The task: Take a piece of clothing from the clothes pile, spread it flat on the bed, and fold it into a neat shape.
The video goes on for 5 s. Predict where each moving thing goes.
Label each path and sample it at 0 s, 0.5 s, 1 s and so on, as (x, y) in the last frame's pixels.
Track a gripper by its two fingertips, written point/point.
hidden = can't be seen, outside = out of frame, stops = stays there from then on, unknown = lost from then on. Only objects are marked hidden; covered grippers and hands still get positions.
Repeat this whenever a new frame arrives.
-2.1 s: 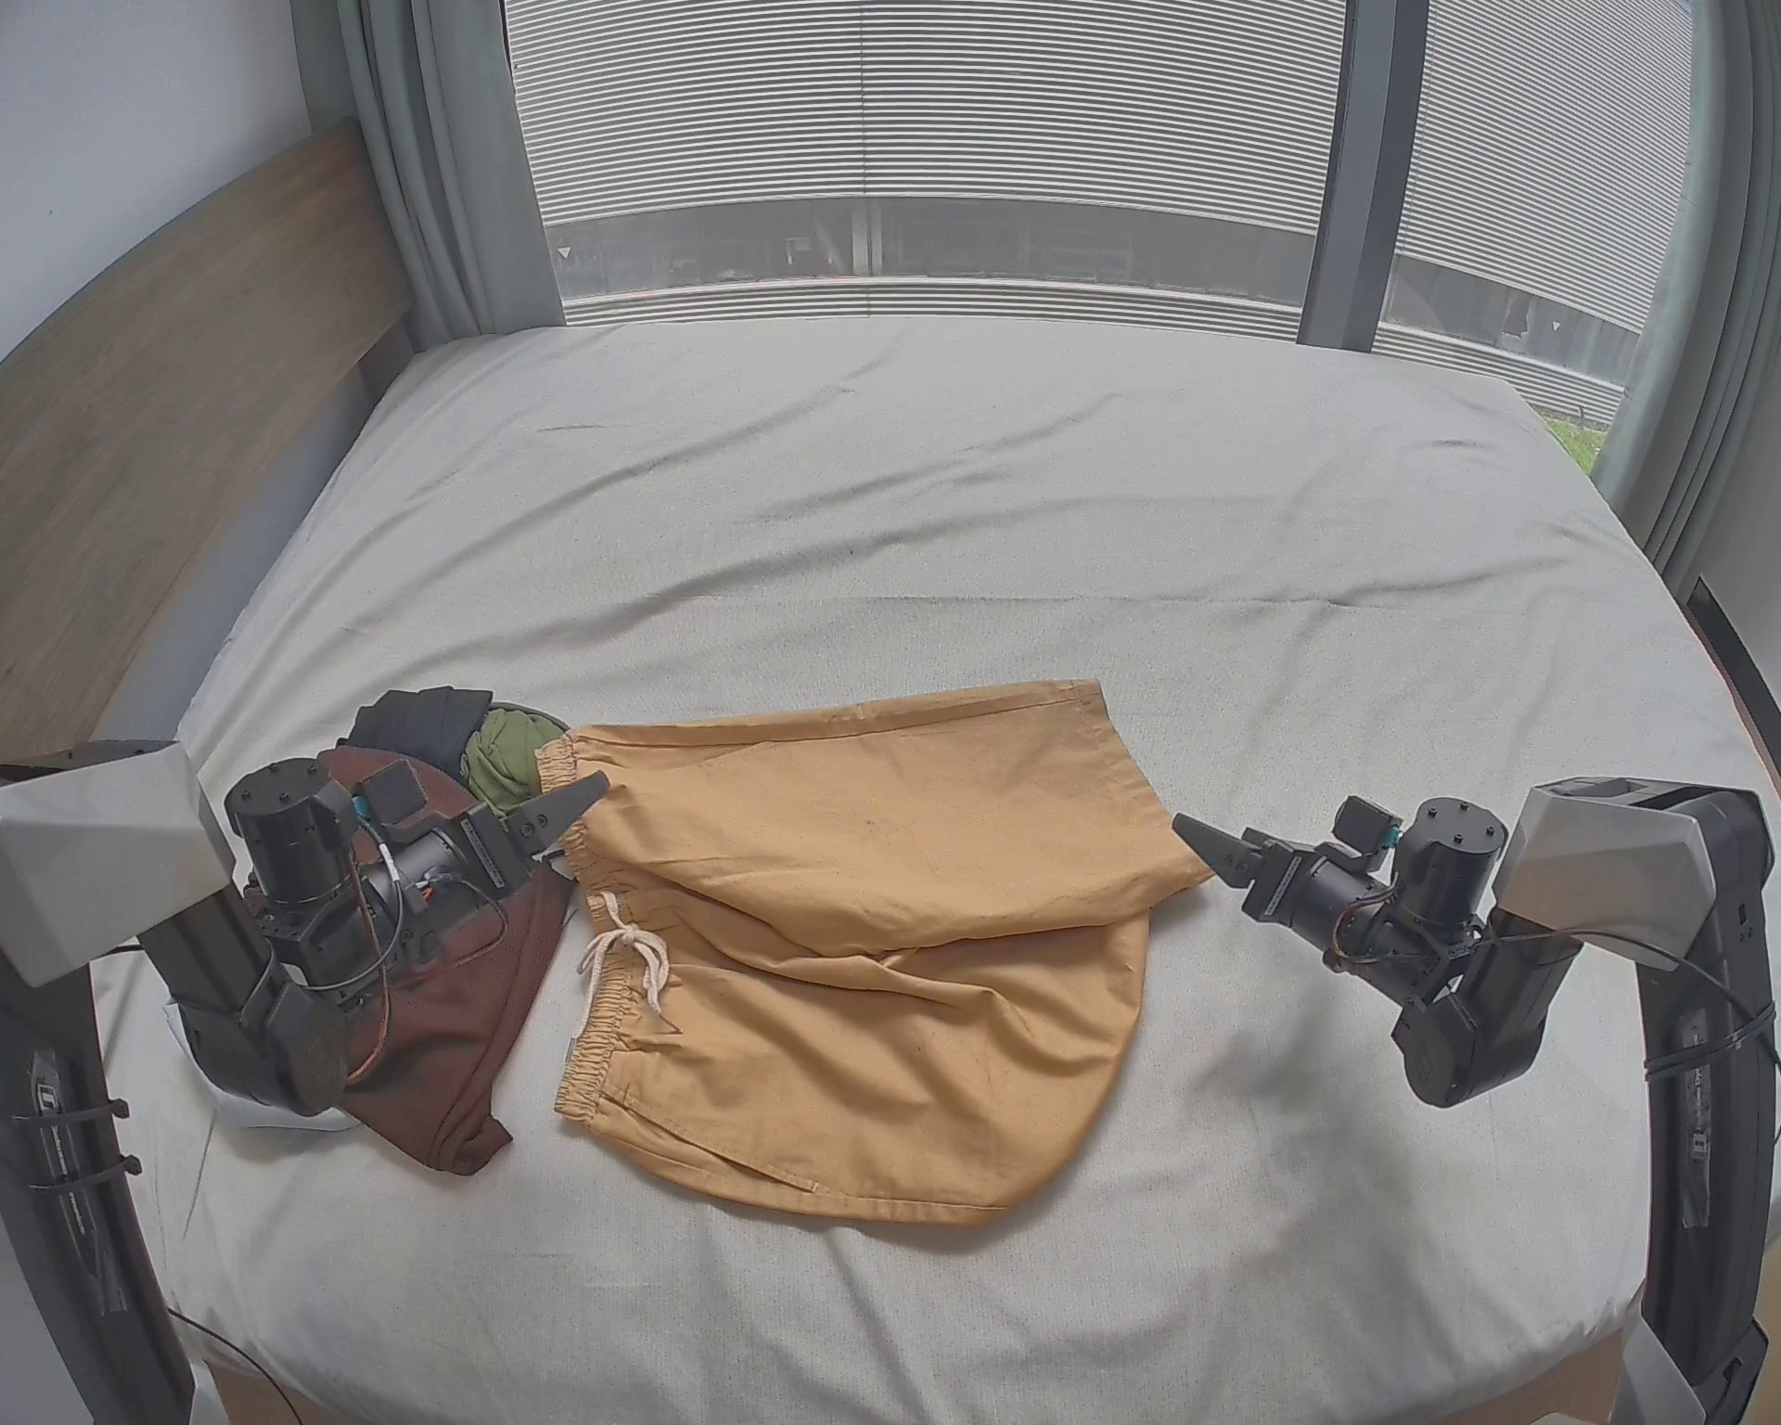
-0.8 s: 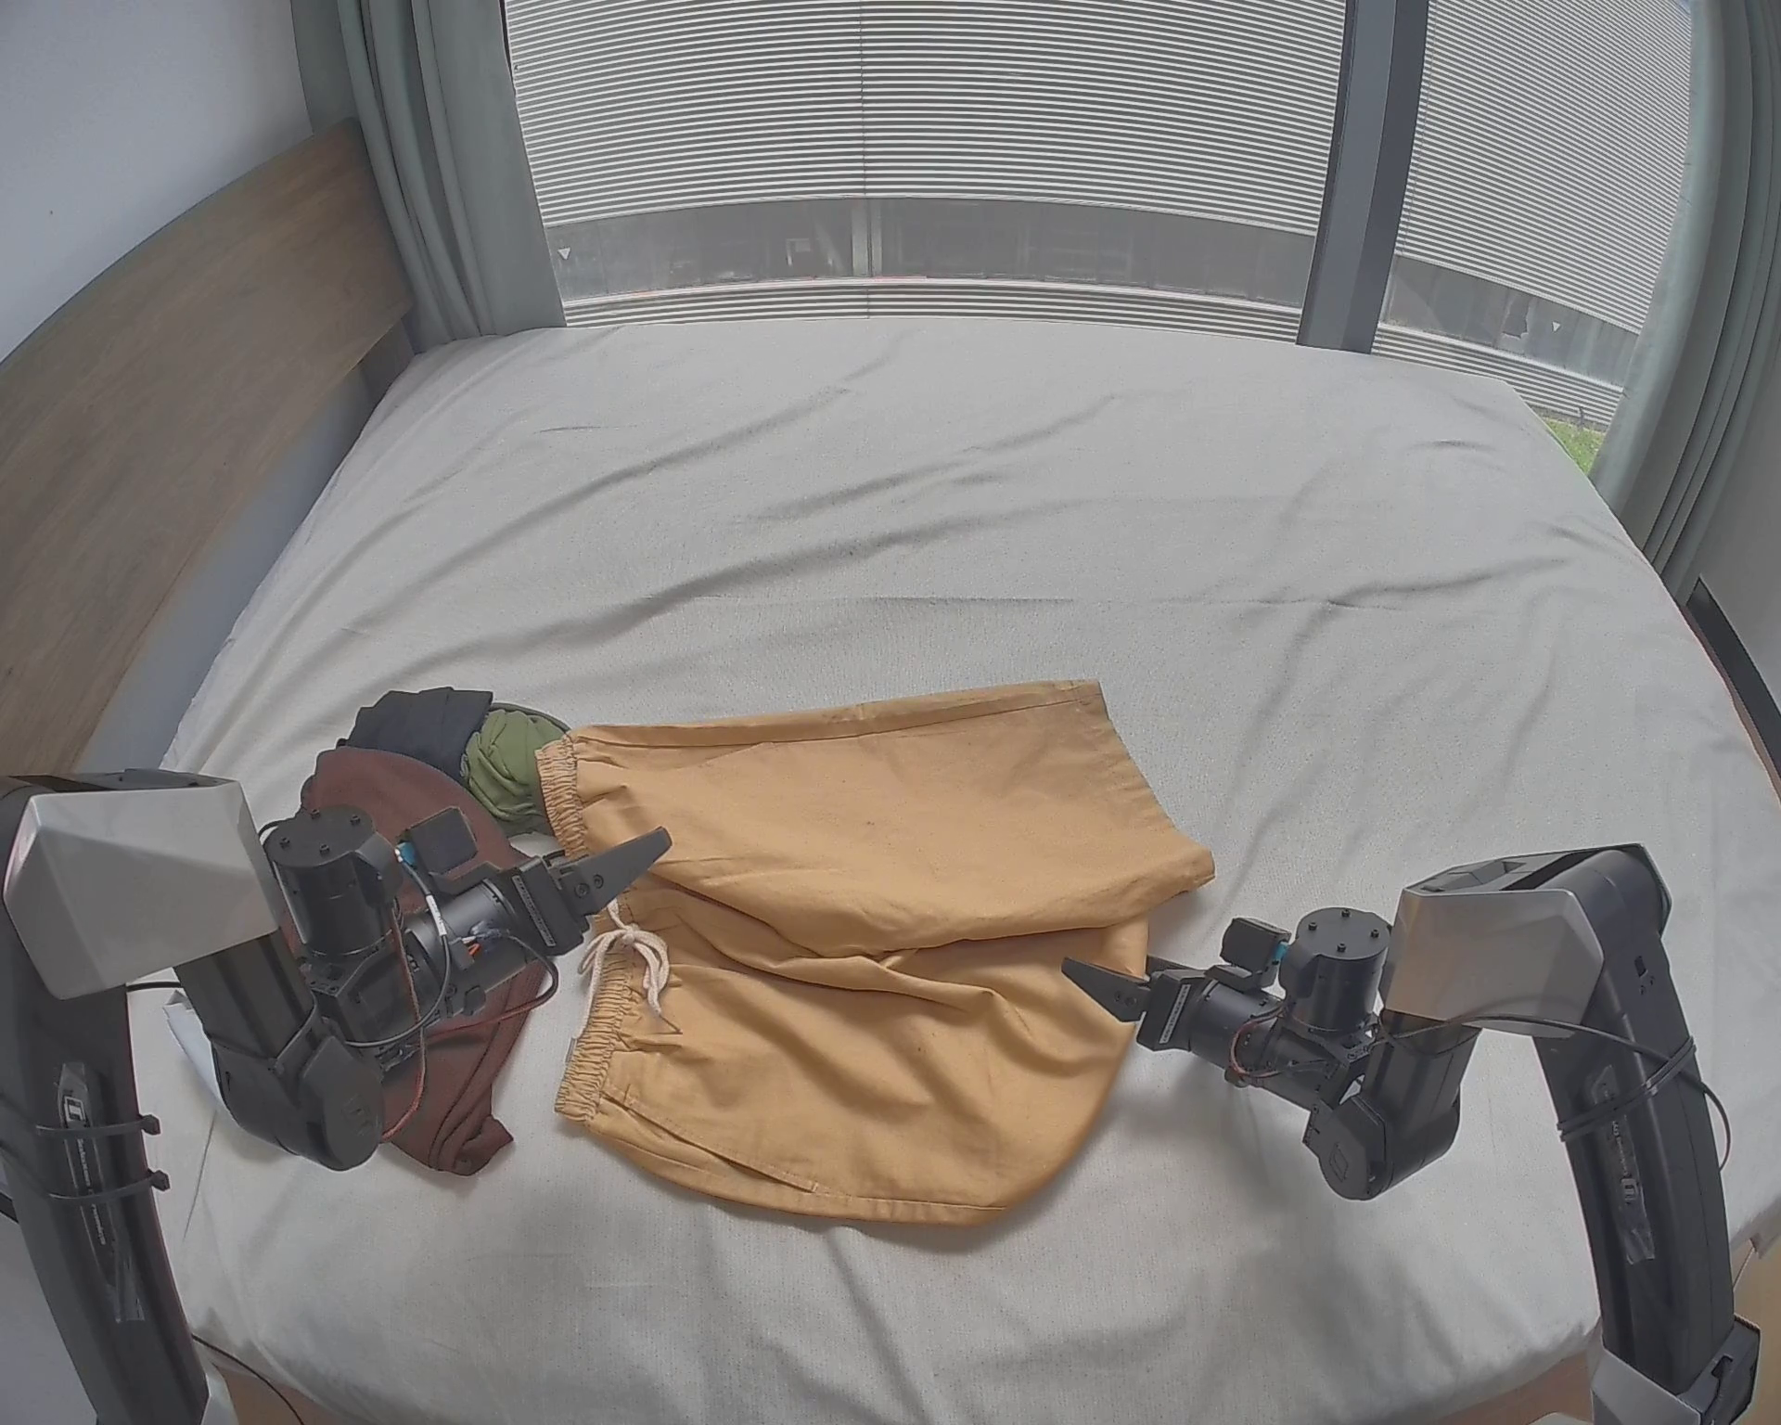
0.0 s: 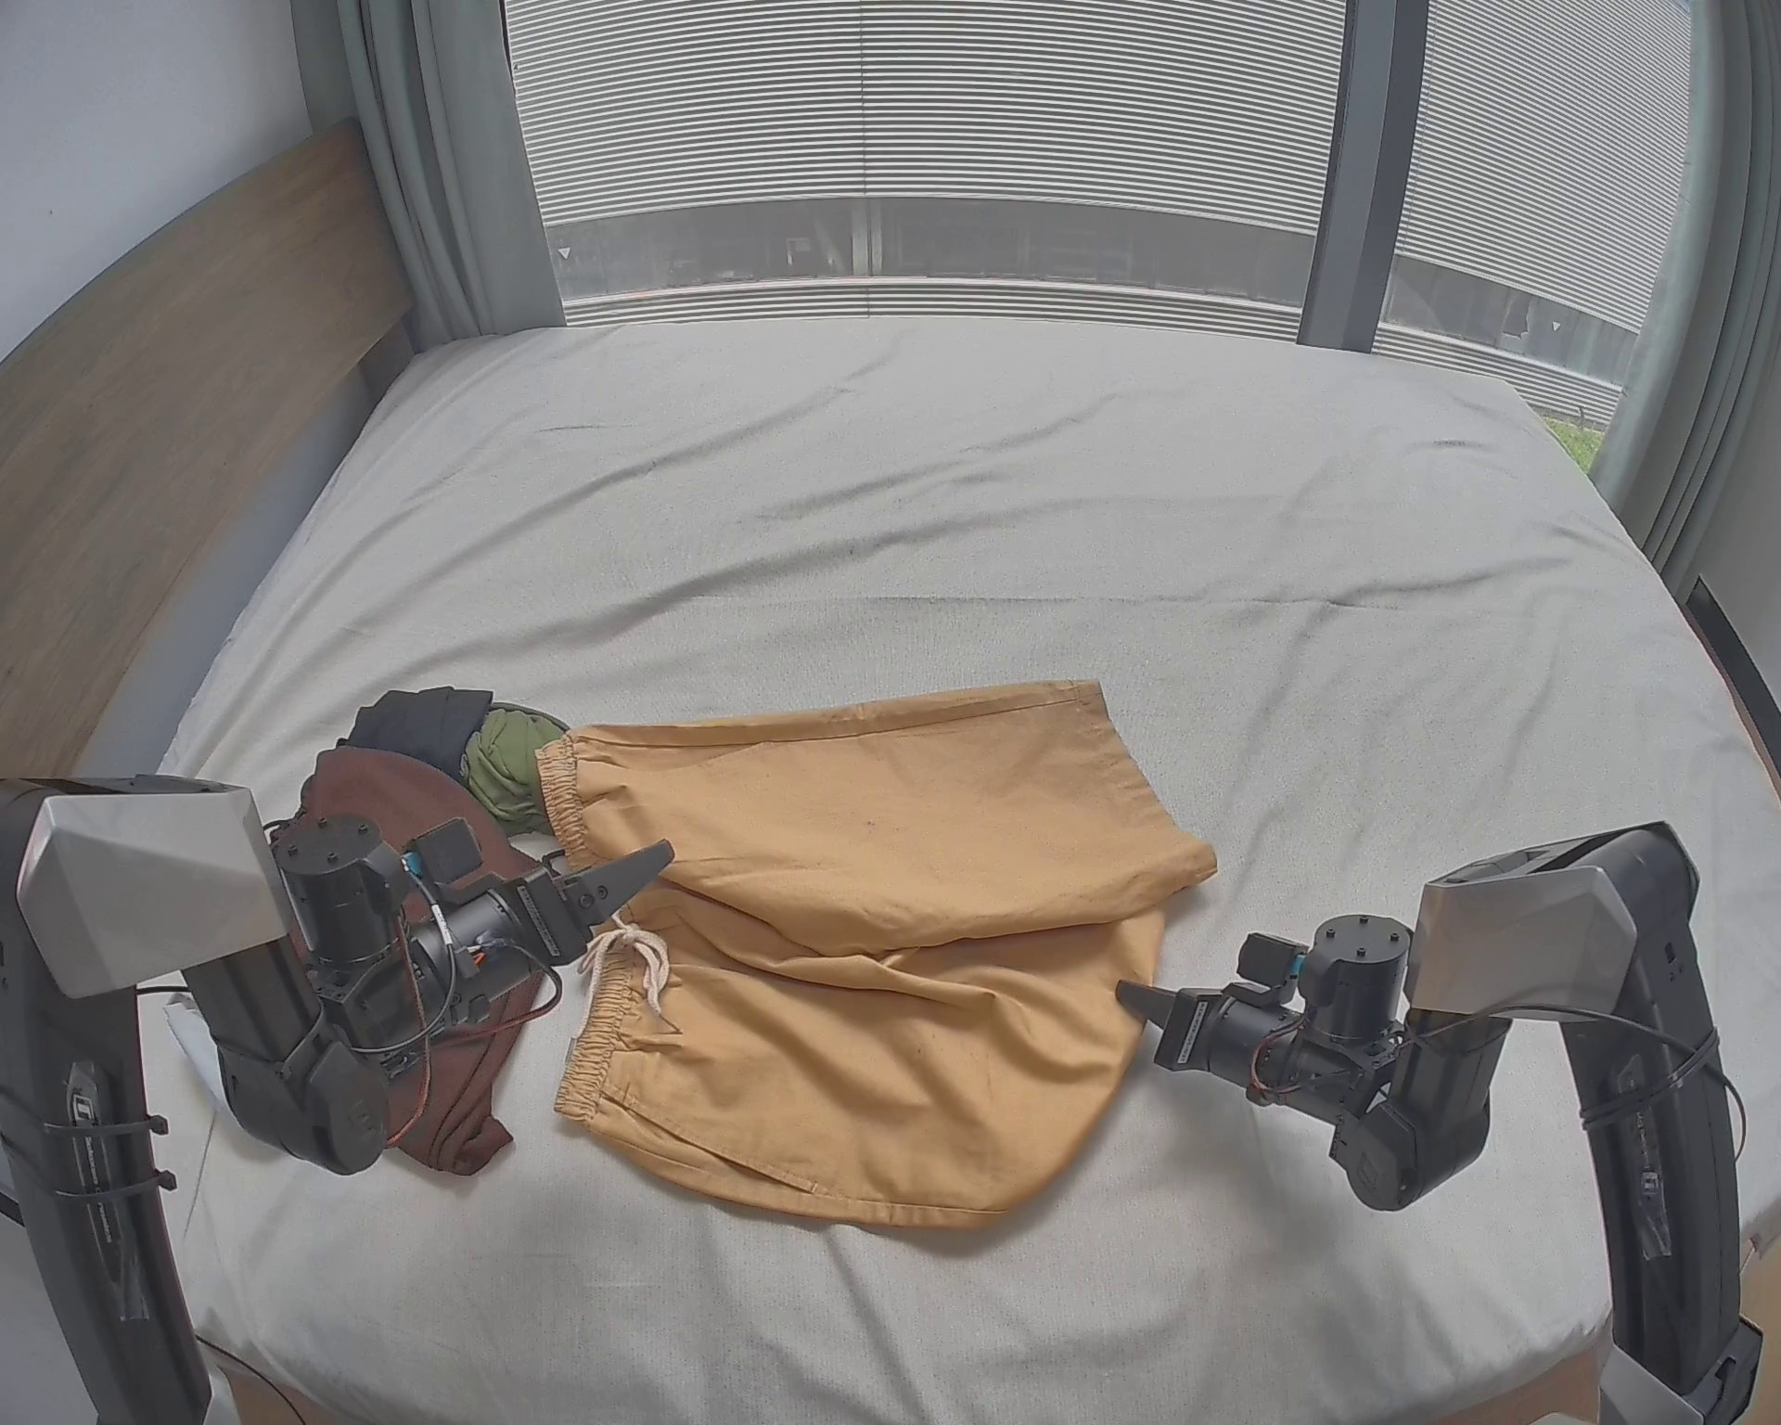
robot's right gripper: (1122, 982)/(1126, 982) (1128, 1010)/(1132, 1010) (1111, 975)/(1115, 975) (1051, 907)/(1055, 907) (1000, 912)/(1011, 911) (906, 965)/(989, 947) (956, 981)/(1039, 963) (1057, 1037)/(1141, 1018) (991, 1090)/(1078, 1056) (942, 1091)/(1027, 1065) (938, 1066)/(1022, 1048)

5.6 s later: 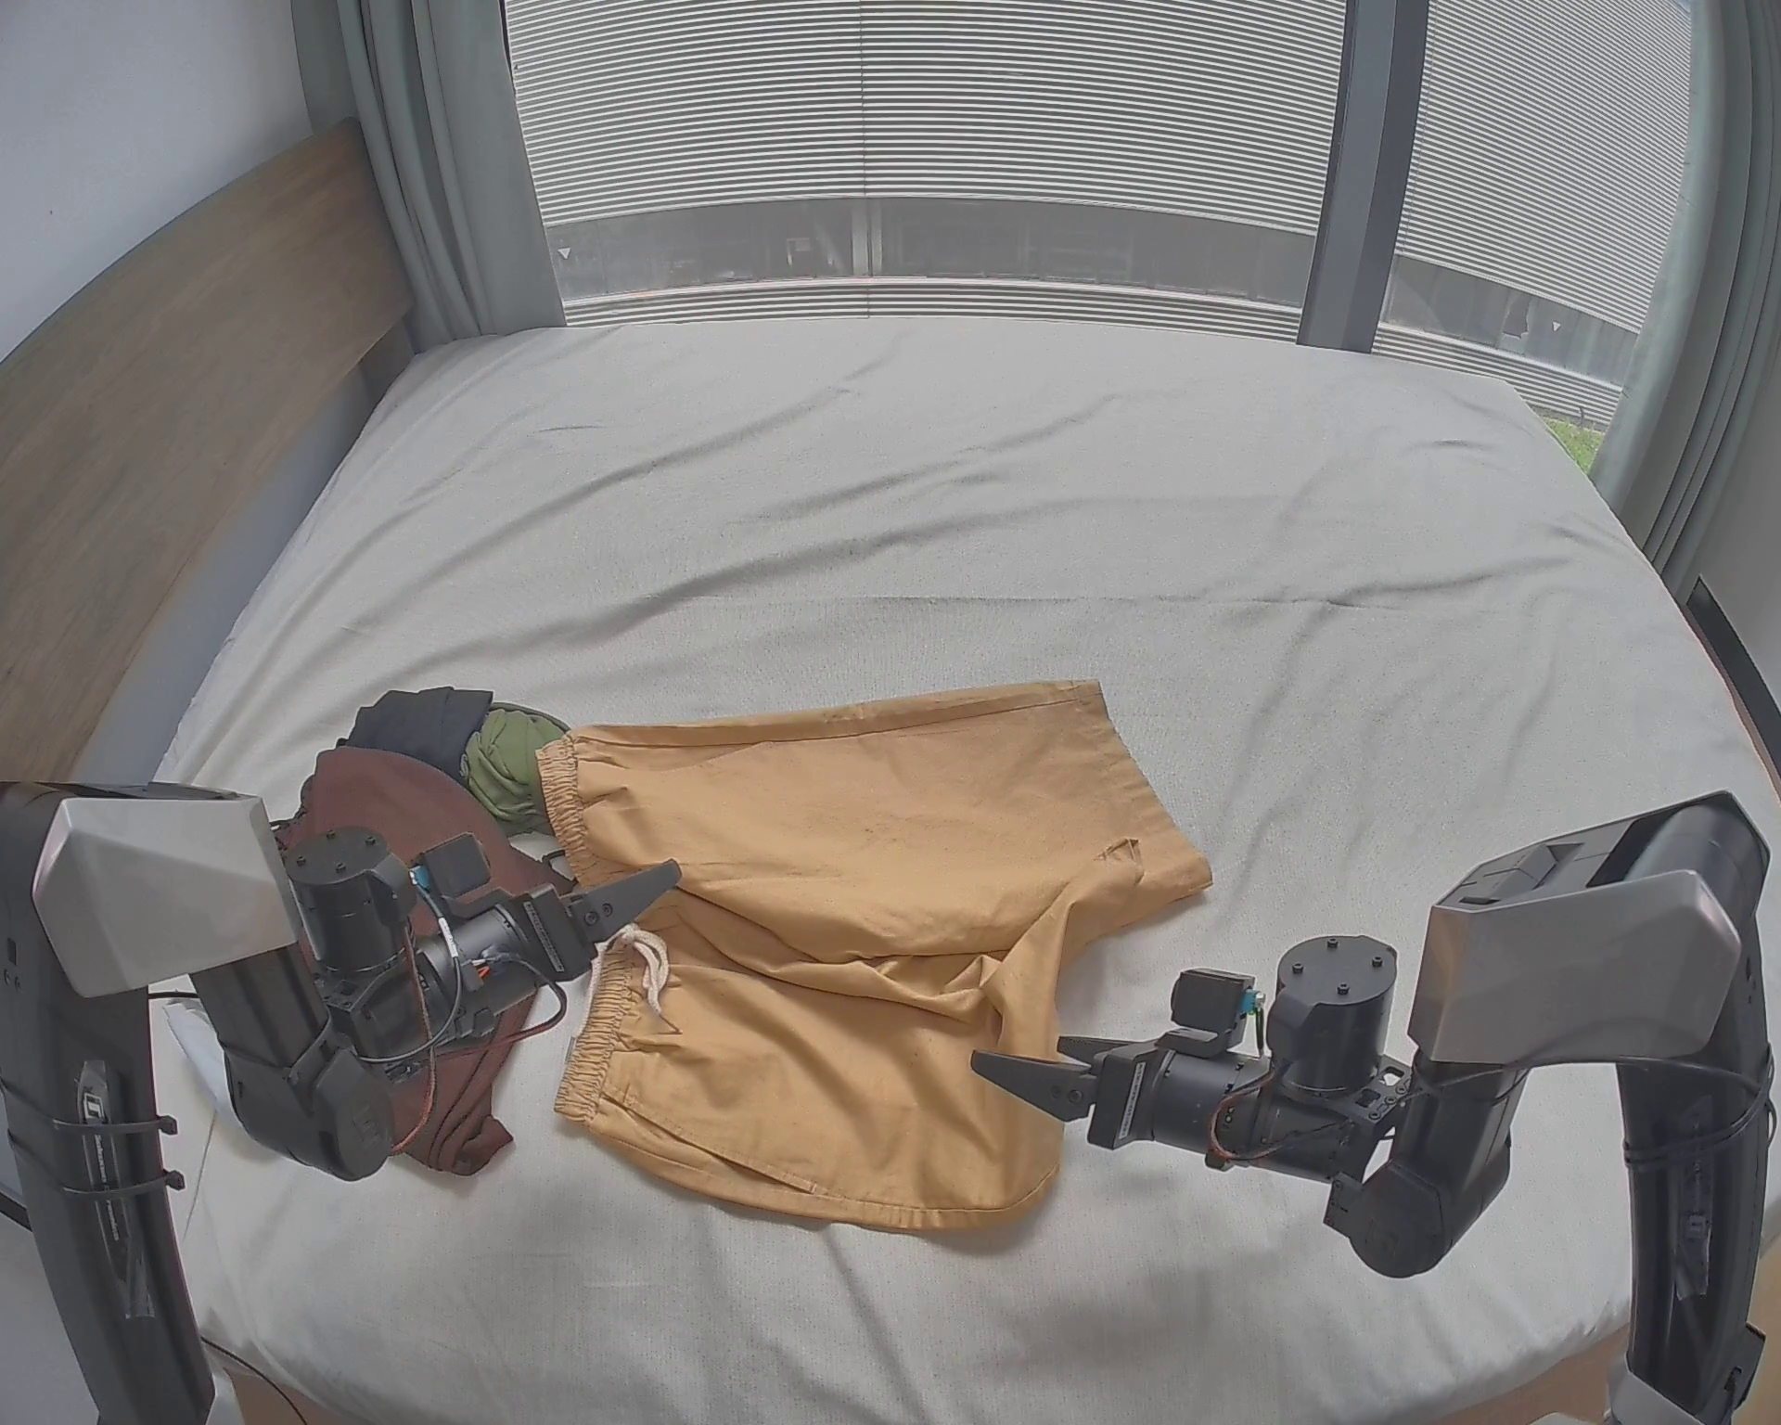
robot's right gripper: (977, 1052)/(1062, 1037) (1061, 1053)/(1146, 1035) (1063, 1060)/(1151, 1031) (1098, 1045)/(1186, 1017) (979, 1096)/(1069, 1051) (937, 1034)/(1027, 1002) (962, 963)/(1050, 939) (898, 950)/(984, 933) (942, 982)/(1027, 965) (952, 990)/(1033, 983) (993, 987)/(1003, 987)

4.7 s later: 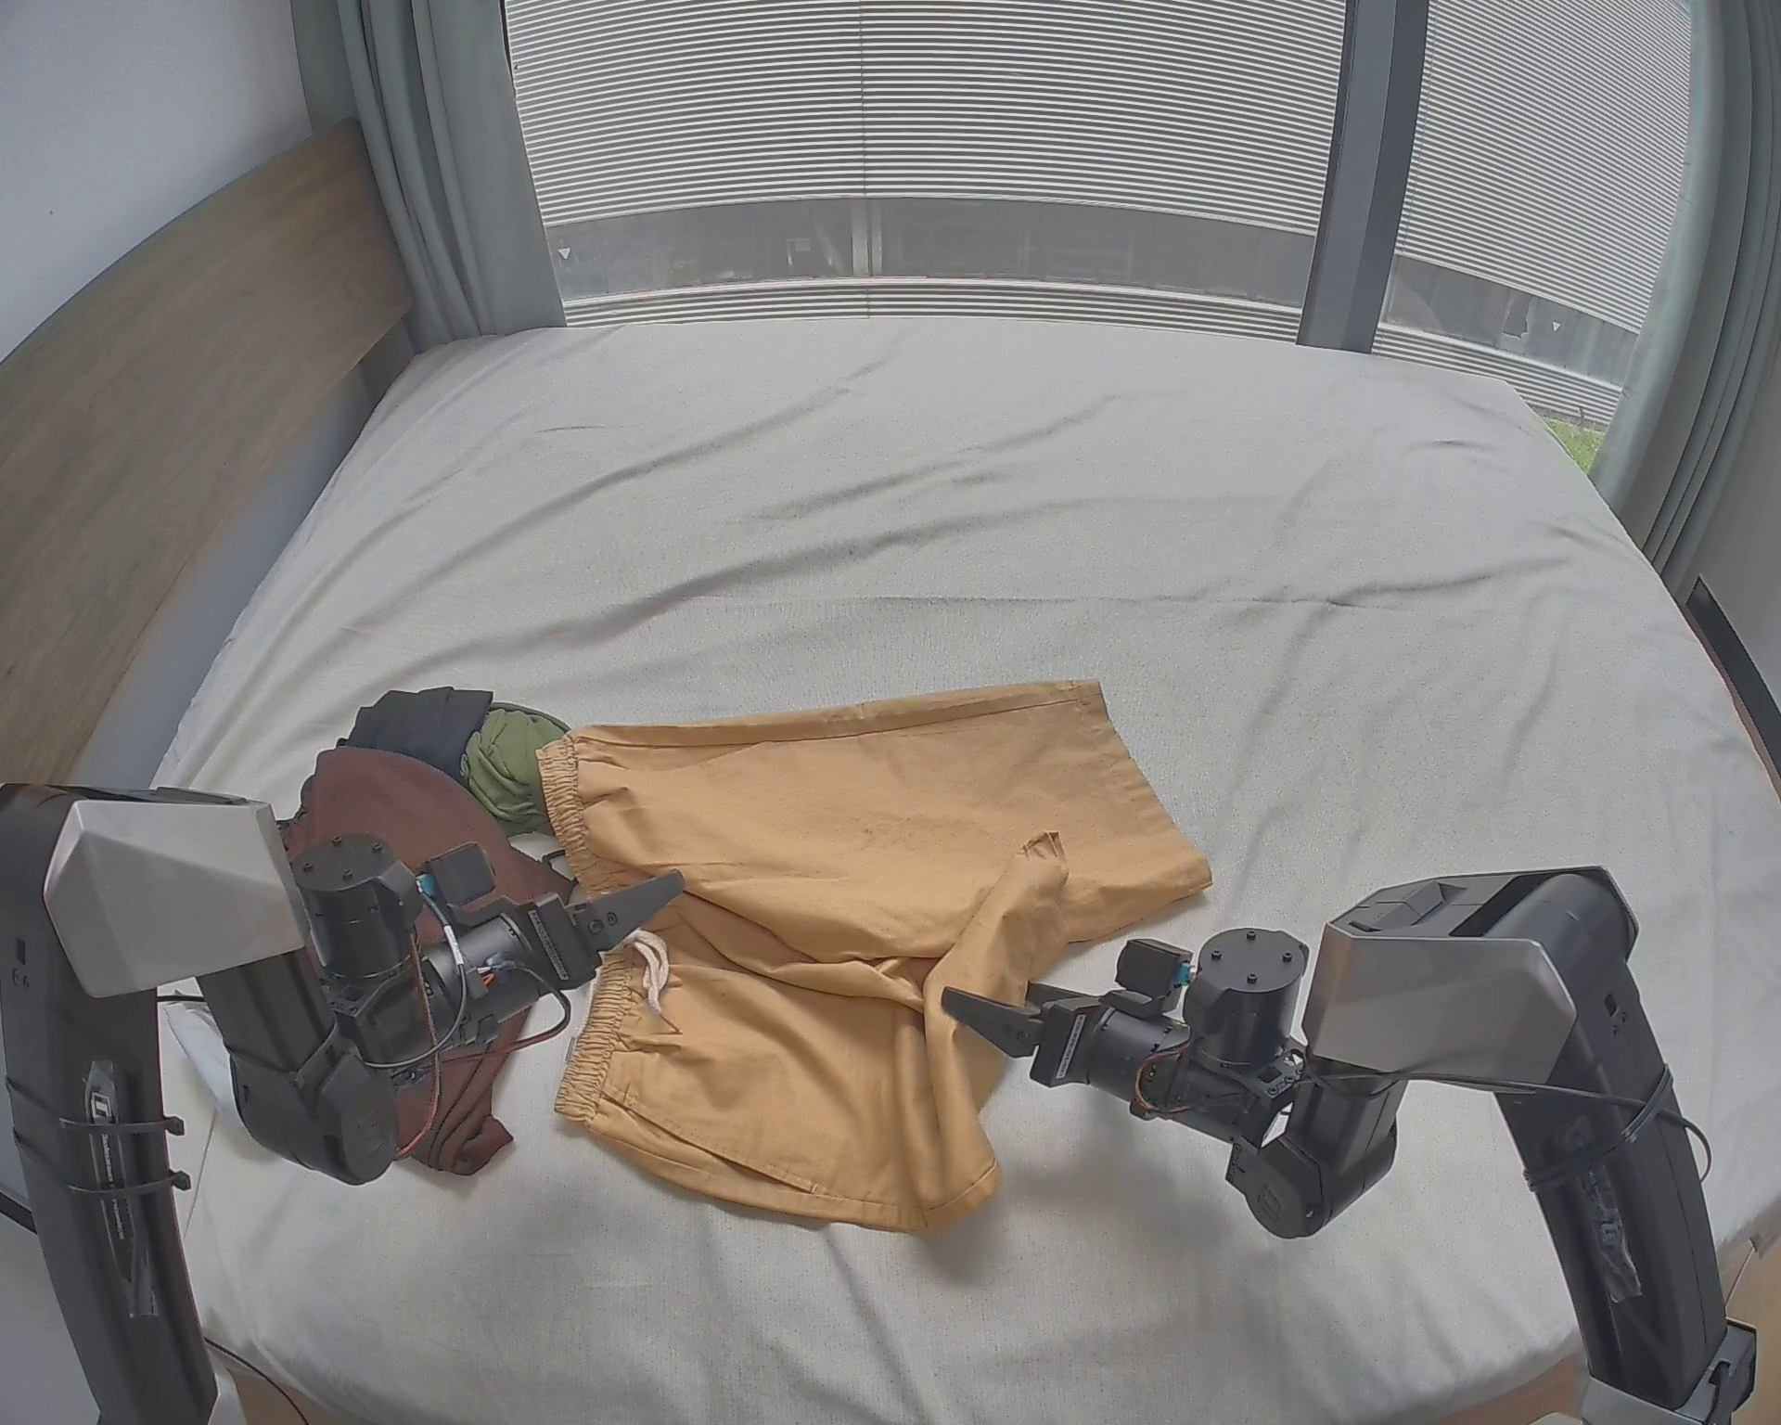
tan drawstring shorts: (840, 932) (843, 932) (855, 929) (866, 925) (871, 930) (874, 938) stops
robot's right gripper: (951, 987)/(1030, 982) (1007, 990)/(1011, 990) (1099, 964)/(1104, 963) (1154, 962)/(1158, 962) (1140, 995)/(1228, 982) (1147, 1048)/(1230, 1020) (1128, 1042)/(1211, 1008) (1082, 1048)/(1154, 1013) (1062, 1057)/(1128, 1022) (1114, 1046)/(1172, 1011) (1211, 1027)/(1269, 997)

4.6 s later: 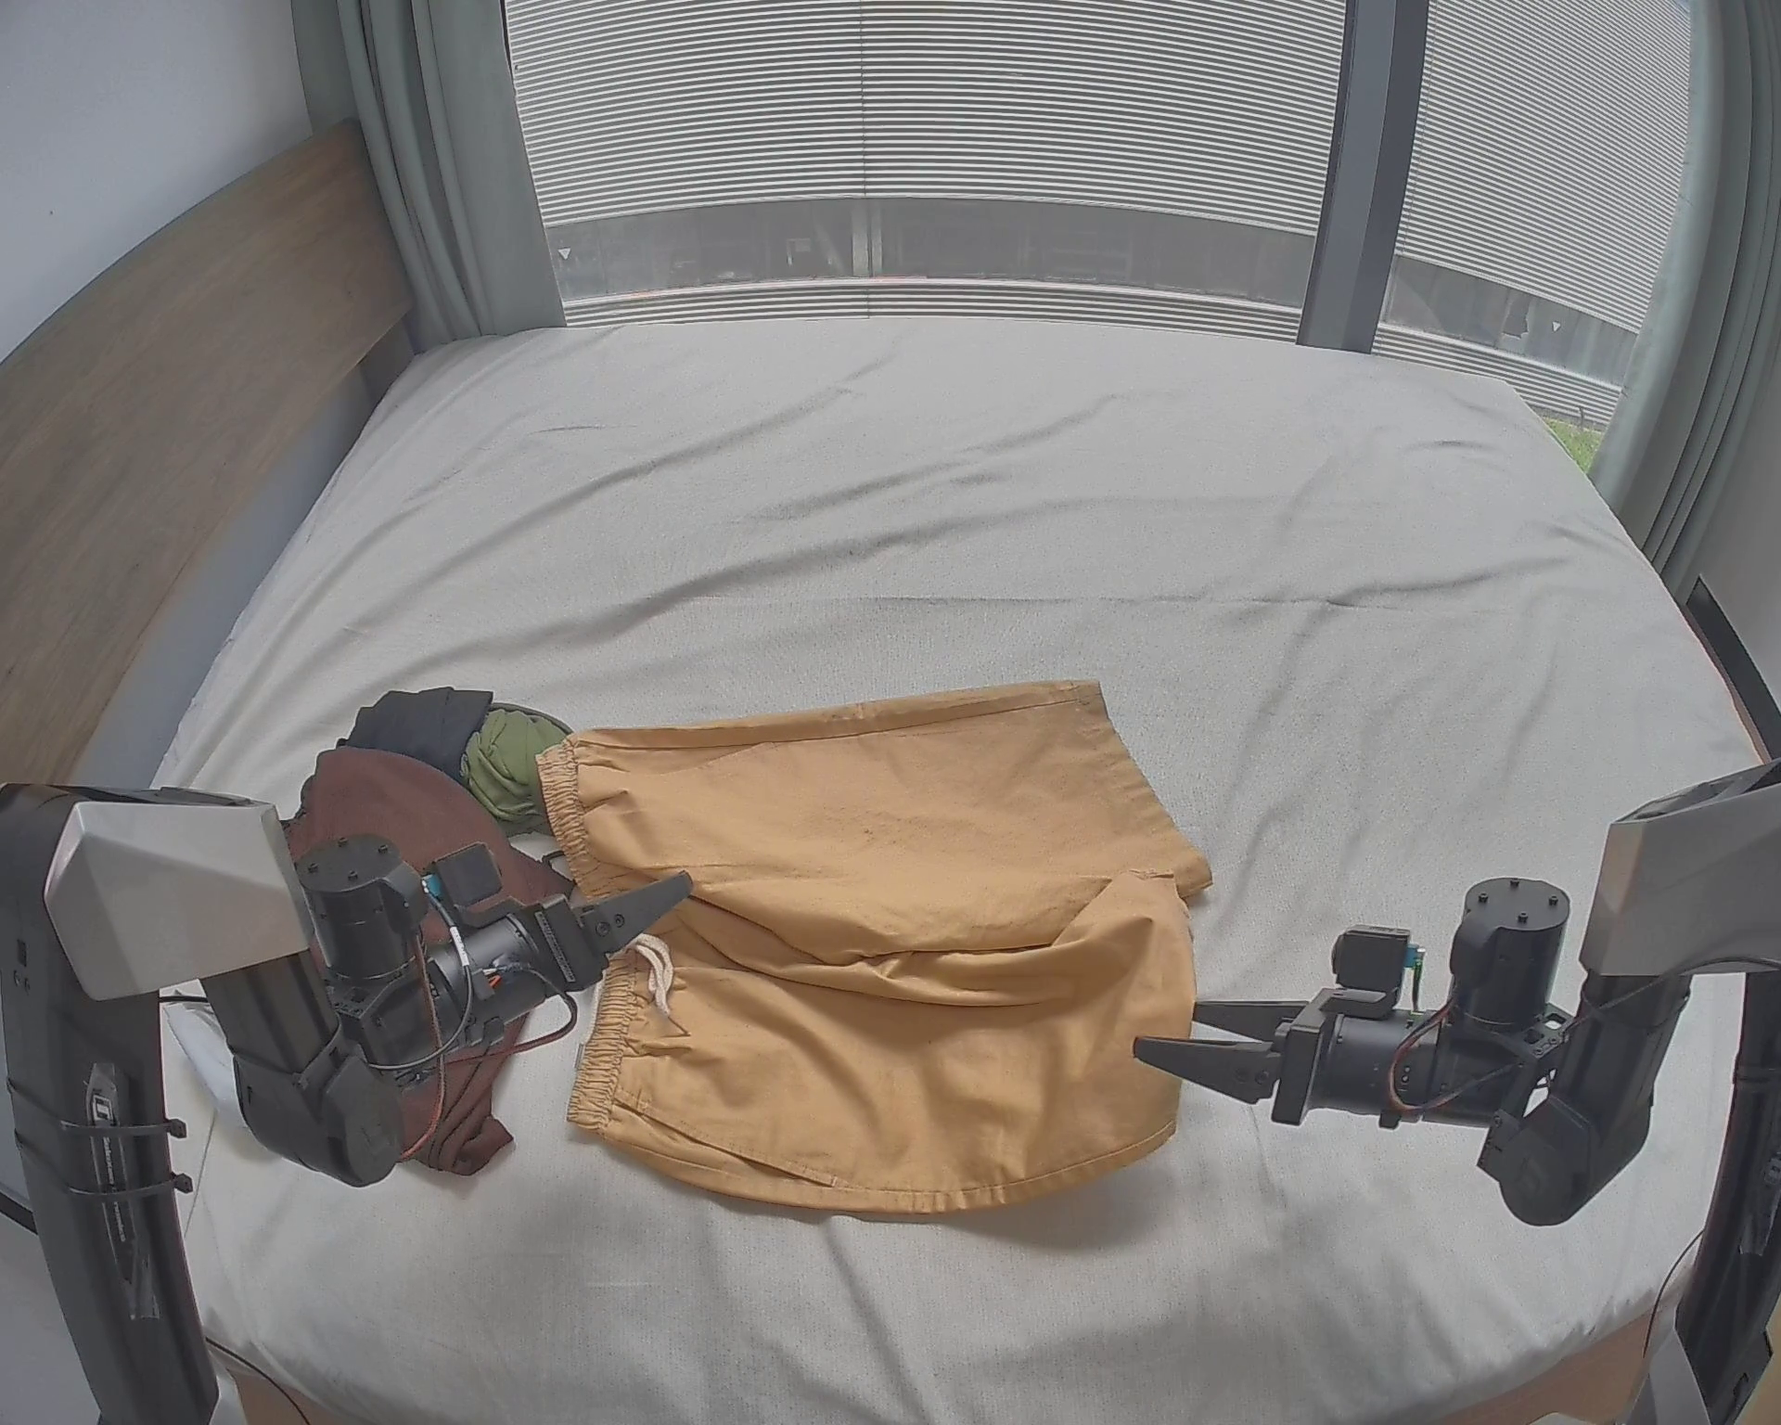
robot's right gripper: (1137, 1040)/(1193, 1005) (1210, 1037)/(1272, 1007) (1144, 1072)/(1211, 1044) (1071, 1069)/(1133, 1061) (1060, 1080)/(1100, 1079) (1152, 1035)/(1167, 1041) (1130, 1024)/(1146, 1027) (1021, 987)/(1055, 997) (976, 1033)/(1018, 1042) (995, 1068)/(1041, 1081) (1039, 1038)/(1090, 1050)

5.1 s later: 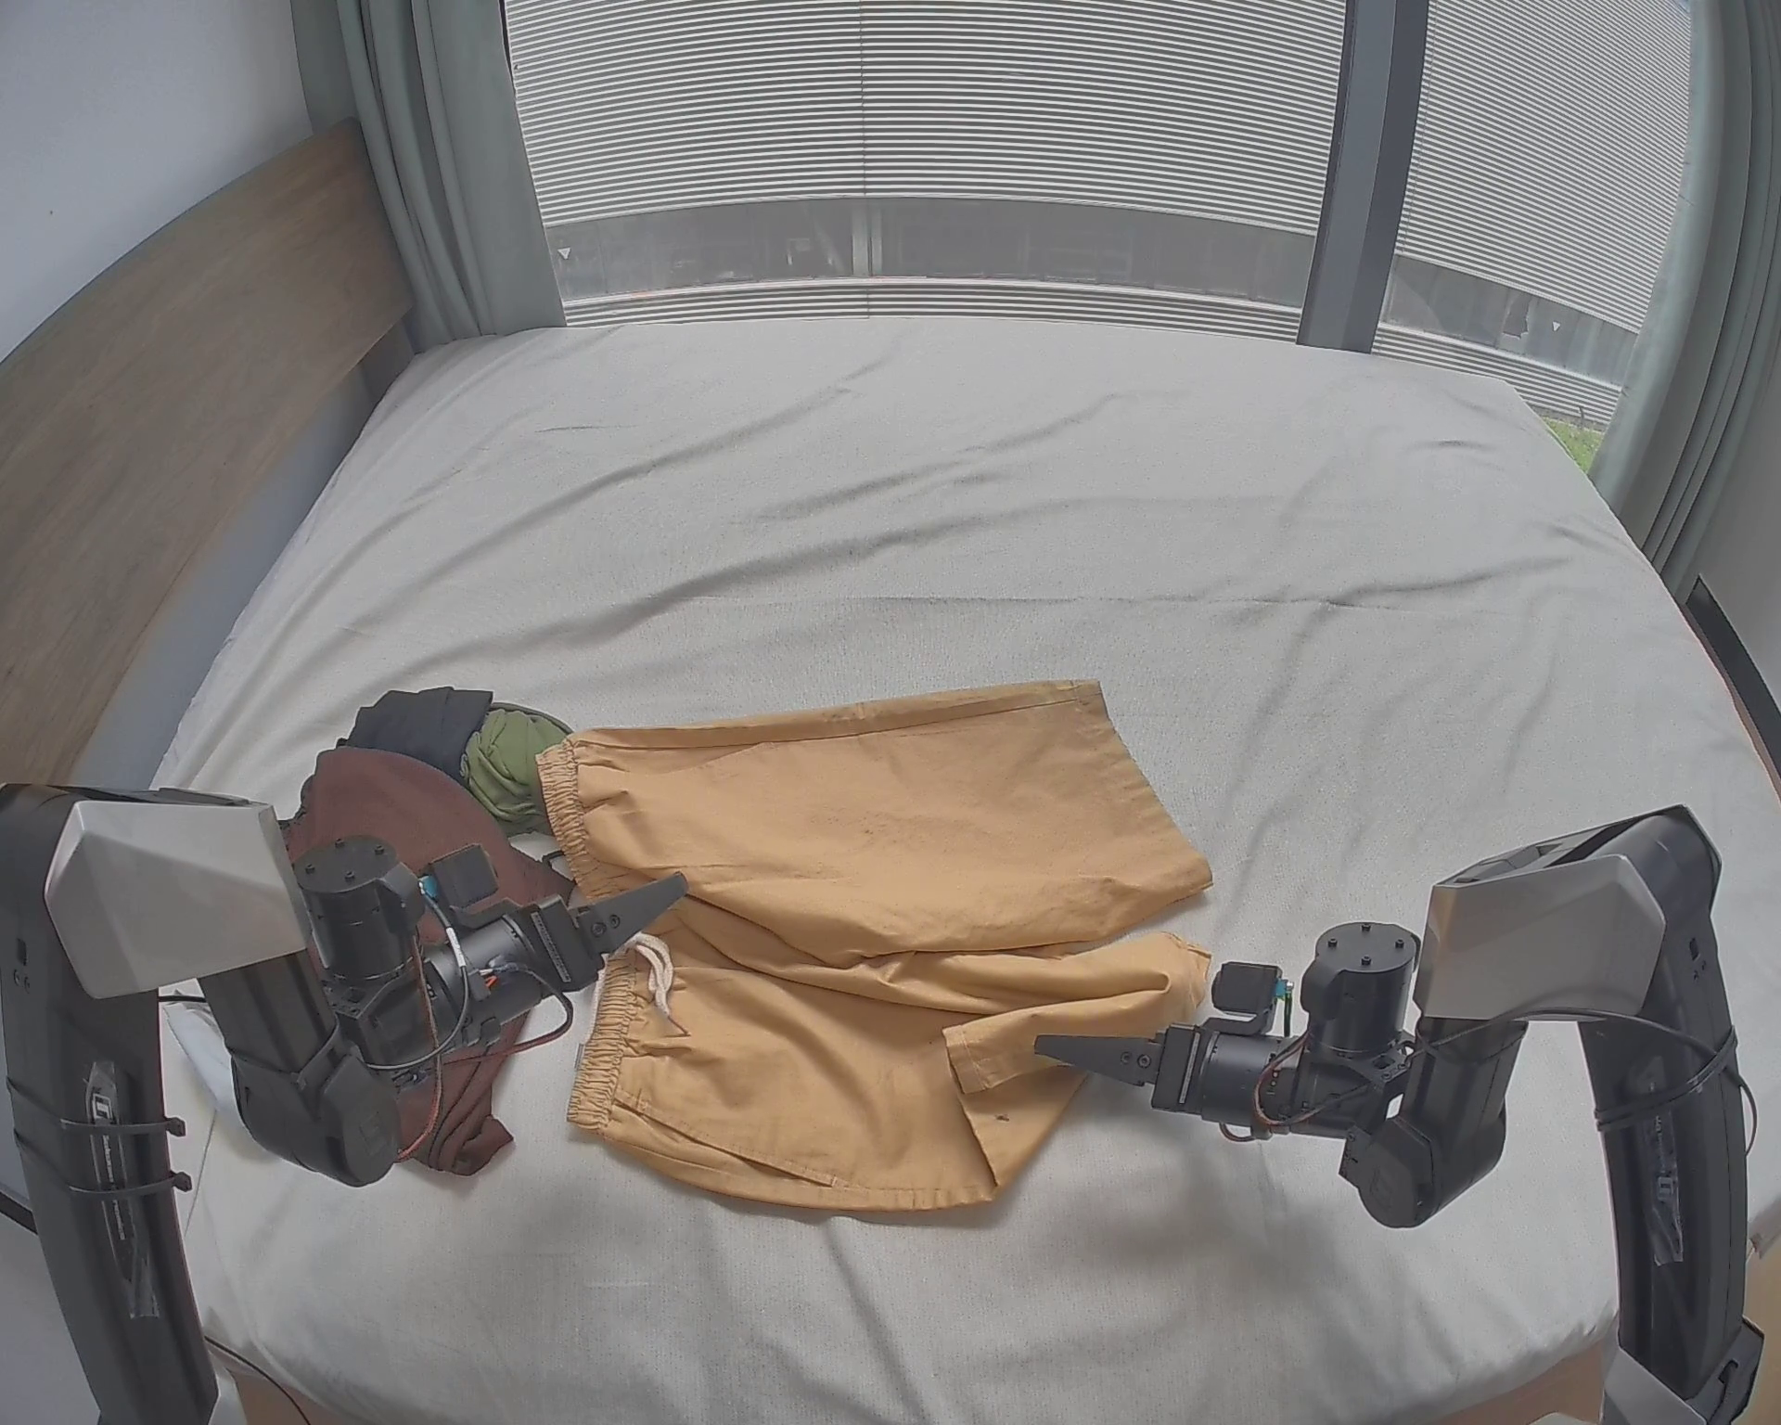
robot's right gripper: (1041, 1037)/(1093, 1048) (1077, 1029)/(1098, 1032) (1142, 1014)/(1144, 1014) (1184, 1000)/(1186, 1000) (1255, 1016)/(1257, 1016) (1246, 1074)/(1248, 1075) (1225, 1016)/(1274, 1039) (1188, 926)/(1228, 976) (1181, 930)/(1196, 947) (1209, 881)/(1212, 884) (1192, 853)/(1205, 868)

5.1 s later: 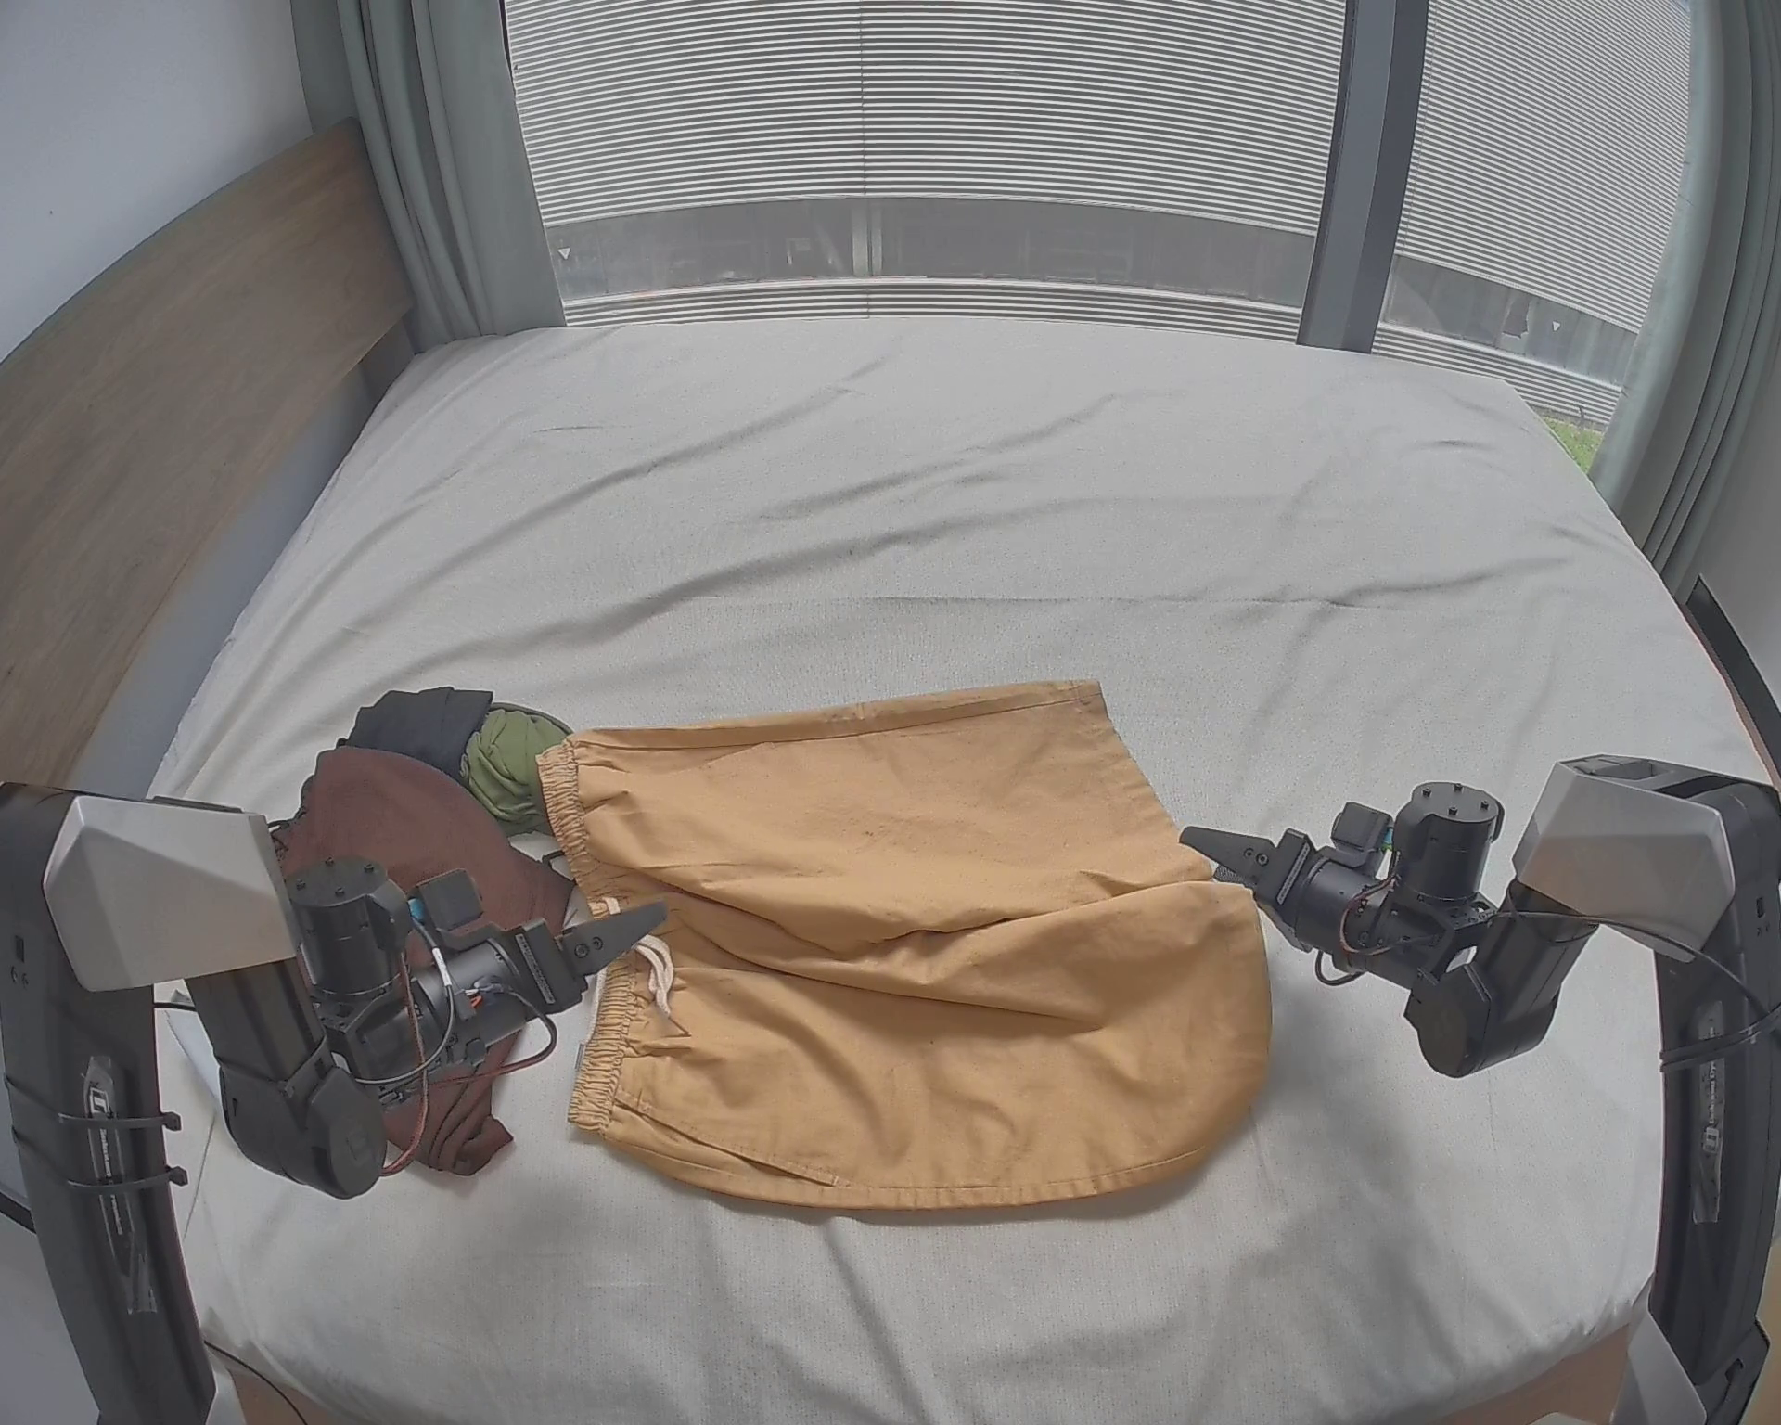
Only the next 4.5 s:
robot's left gripper: (588, 929)/(658, 906) (584, 985)/(654, 960) (569, 1069)/(644, 1037) (582, 1108)/(659, 1078) (616, 1091)/(622, 1088) stops
robot's right gripper: (1188, 832)/(1219, 866) (1237, 854)/(1291, 890) (1258, 859)/(1315, 890) (1259, 859)/(1315, 890) (1254, 908)/(1316, 929) (1200, 1067)/(1272, 1062) (1152, 1123)/(1216, 1107) (1202, 1128)/(1255, 1115) (1215, 1119)/(1266, 1110) (1205, 1131)/(1257, 1122)

